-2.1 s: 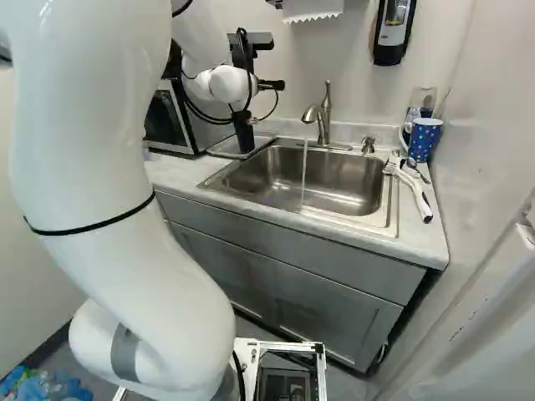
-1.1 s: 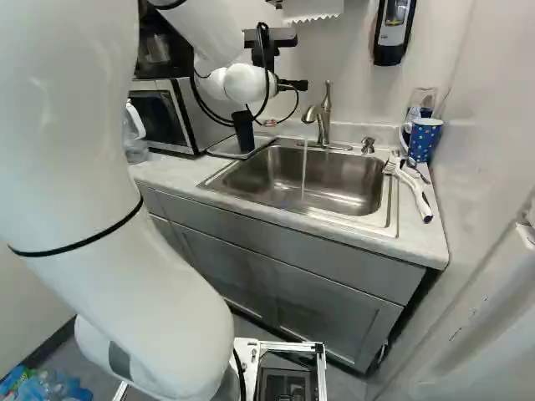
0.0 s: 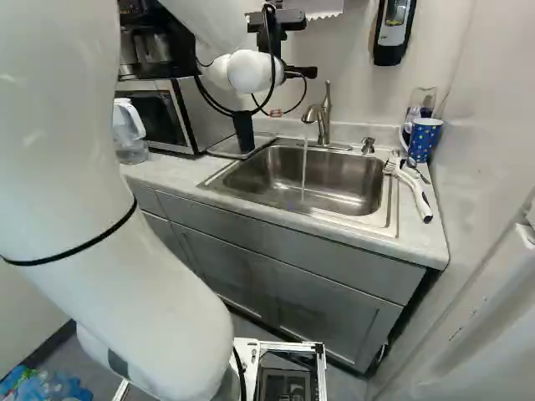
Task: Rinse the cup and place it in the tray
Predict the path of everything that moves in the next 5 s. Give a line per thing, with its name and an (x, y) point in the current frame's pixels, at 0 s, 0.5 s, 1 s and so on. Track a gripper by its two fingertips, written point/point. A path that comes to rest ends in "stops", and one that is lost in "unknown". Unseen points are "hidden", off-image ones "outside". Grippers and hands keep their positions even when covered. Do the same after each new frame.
black robot gripper: (316, 73)/(275, 69) (319, 67)/(278, 63) (326, 64)/(285, 61) (331, 65)/(291, 62) (334, 66)/(294, 63) (334, 69)/(296, 66) (334, 74)/(297, 69) (333, 78)/(296, 74) (333, 79)/(296, 74) (331, 80)/(294, 75) (329, 83)/(291, 79)

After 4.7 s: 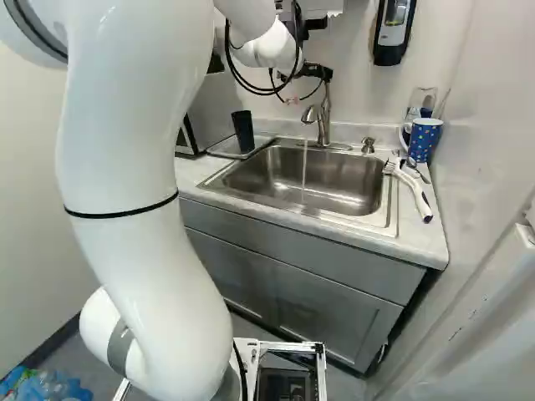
black robot gripper: (330, 80)/(293, 76) (328, 84)/(289, 81) (325, 86)/(286, 84) (323, 85)/(283, 82) (317, 85)/(276, 83) (305, 86)/(263, 84) (295, 91)/(252, 90) (290, 101)/(246, 98) (290, 113)/(246, 109) (291, 125)/(247, 118) (299, 134)/(255, 126)

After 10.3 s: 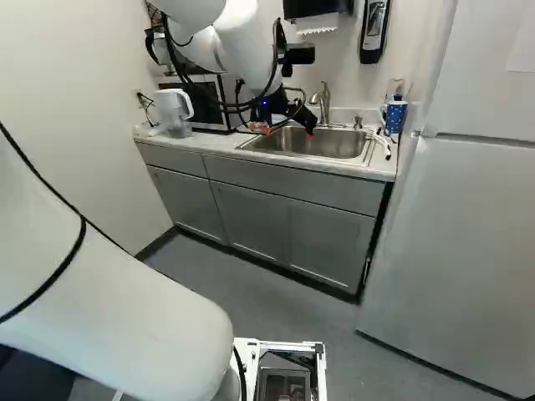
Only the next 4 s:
black robot gripper: (309, 139)/(266, 131) (305, 144)/(262, 138) (302, 150)/(258, 145) (296, 157)/(252, 152) (287, 168)/(244, 161) (279, 178)/(235, 172) (272, 186)/(229, 180) (269, 190)/(226, 183) (267, 193)/(224, 186)

